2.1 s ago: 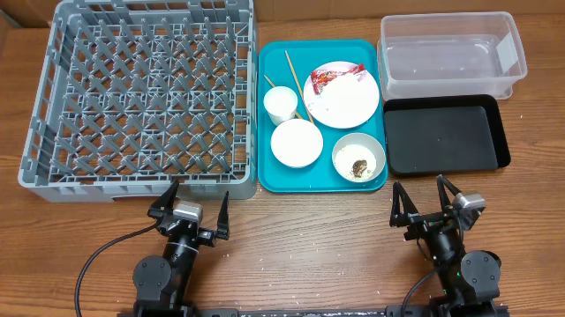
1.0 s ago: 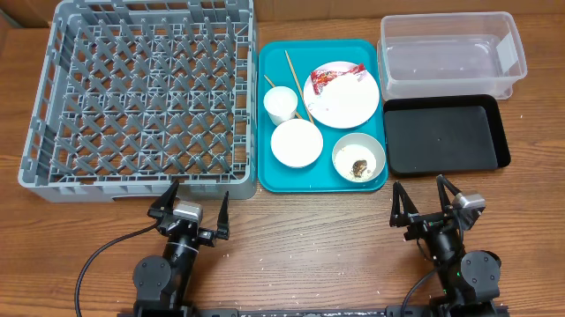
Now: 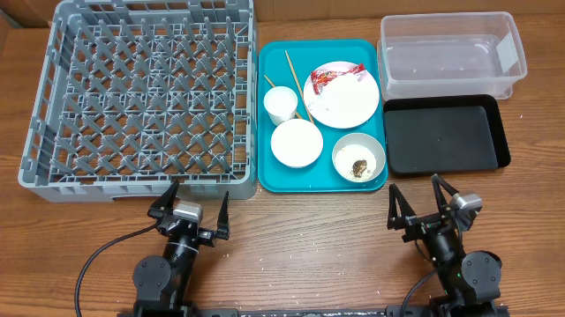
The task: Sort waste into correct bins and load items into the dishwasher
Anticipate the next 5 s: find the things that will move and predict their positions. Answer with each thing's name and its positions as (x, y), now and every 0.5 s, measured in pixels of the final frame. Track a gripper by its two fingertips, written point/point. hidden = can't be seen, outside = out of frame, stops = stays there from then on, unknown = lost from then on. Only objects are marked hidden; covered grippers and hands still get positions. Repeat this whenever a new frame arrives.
crumpled white napkin: (343, 99) (343, 99) (343, 99) (343, 99) (343, 99) (343, 99) (343, 99) hidden hidden hidden (420, 65)
robot's right gripper: (392, 186)/(433, 176) (395, 185)/(437, 167) (381, 141)/(424, 125) (345, 70)/(385, 65) (320, 69)/(354, 69) (323, 85)/(359, 97) (342, 106)/(350, 109) (350, 97)/(350, 97) (406, 21)/(406, 21) (410, 42)/(436, 60) (368, 27)/(404, 46)

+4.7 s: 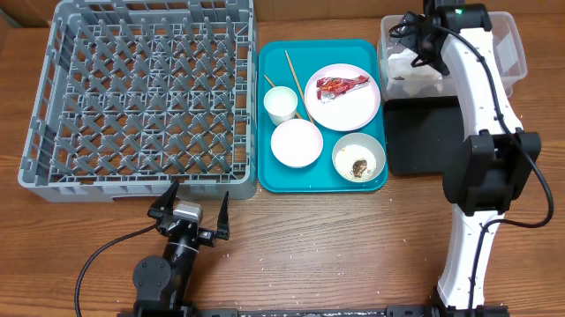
red wrapper: (340, 87) (340, 87) (340, 87) (338, 95) (336, 92) (430, 11) (413, 57) (411, 49) stops
robot's right gripper: (401, 38)/(437, 59) (331, 41)/(367, 56) (328, 69)/(355, 84) (337, 90)/(350, 97) (342, 83)/(342, 83) (447, 9)/(447, 9) (419, 41)/(435, 56) (395, 43)/(425, 61) (341, 99)/(374, 108) (332, 139)/(355, 145) (341, 152)/(347, 154)

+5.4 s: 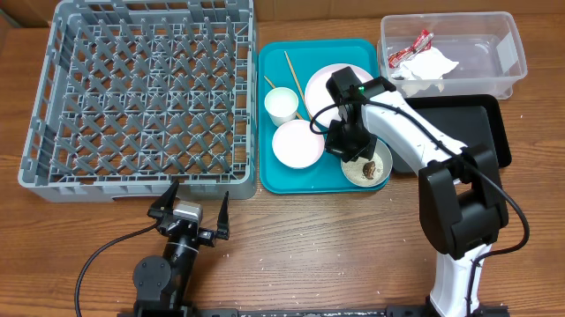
pale grey bowl: (366, 162) (365, 146) (411, 116) (411, 119) (411, 122) (424, 111) (423, 117) (426, 121) (422, 118) (416, 115) (401, 115)
white rice: (363, 167) (362, 152) (411, 121) (412, 133) (413, 145) (433, 146) stops
brown food scrap: (369, 170) (368, 152) (416, 121) hidden hidden (453, 151) (455, 158) stops
robot's right gripper: (342, 158)/(342, 158) (343, 136)/(343, 136) (392, 104)/(392, 104) (403, 111)/(403, 111) (412, 115)/(412, 115) (429, 108)/(429, 108) (433, 110)/(433, 110) (437, 110)/(437, 110) (436, 108)/(436, 108) (430, 101)/(430, 101) (412, 101)/(412, 101)

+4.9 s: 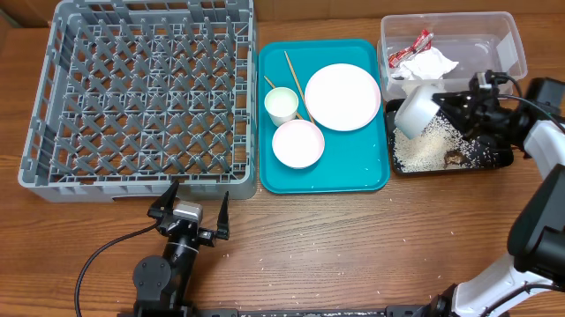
pale grey bowl: (418, 111) (376, 136) (362, 153) (359, 159) stops
robot's right gripper: (429, 99)/(429, 99) (360, 131)/(360, 131) (338, 154)/(338, 154) (340, 157)/(345, 157) (319, 117)/(334, 118) (324, 130)/(333, 131) (337, 146)/(337, 146) (337, 149)/(338, 149) (335, 147)/(336, 147) (320, 128)/(341, 131) (317, 129)/(342, 132)

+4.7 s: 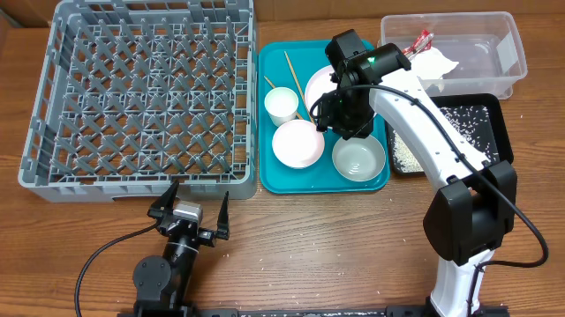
white cup: (282, 106) (282, 106) (282, 106) (282, 106) (282, 106) (282, 106) (285, 107) (275, 98) (265, 89) (248, 92) (235, 99)
robot's left gripper: (179, 182)/(226, 193) (186, 181)/(231, 194) (168, 164)/(220, 176) (197, 132)/(243, 145) (211, 134)/(252, 146) (180, 140)/(222, 133) (181, 144)/(221, 135) (191, 135)/(229, 125) (231, 118)/(238, 116) (237, 118)/(233, 110) (231, 120)/(224, 103)
robot's right gripper: (320, 131)/(343, 134) (313, 127)/(337, 130) (310, 126)/(334, 130) (303, 110)/(327, 114) (296, 87)/(319, 95) (292, 102)/(305, 106) (299, 109)/(299, 109) (310, 86)/(310, 86) (302, 76)/(302, 76) (264, 95)/(264, 95) (249, 106)/(249, 106)

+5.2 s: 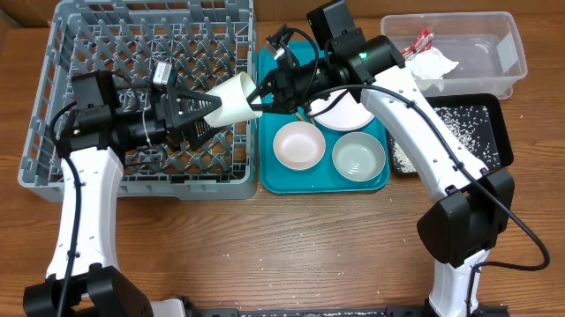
white cup: (232, 101) (227, 104) (226, 104) (223, 110) (219, 136) (222, 158) (225, 158) (227, 162) (224, 167) stops
robot's left gripper: (225, 119)/(218, 100) (222, 118)/(215, 99) (220, 114)/(216, 103) (210, 108)/(213, 98) (203, 135)/(225, 129) (207, 156)/(228, 153) (210, 148)/(232, 144) (205, 153)/(240, 148) (201, 130)/(238, 122) (200, 109)/(238, 98) (191, 108)/(230, 96)
robot's right gripper: (247, 108)/(247, 108) (238, 114)/(239, 114) (228, 120)/(239, 123) (281, 106)/(303, 114) (321, 101)/(346, 108) (324, 107)/(350, 114) (325, 107)/(351, 114) (320, 110)/(347, 115) (313, 117)/(339, 119) (313, 133)/(326, 133) (321, 136)/(321, 136)

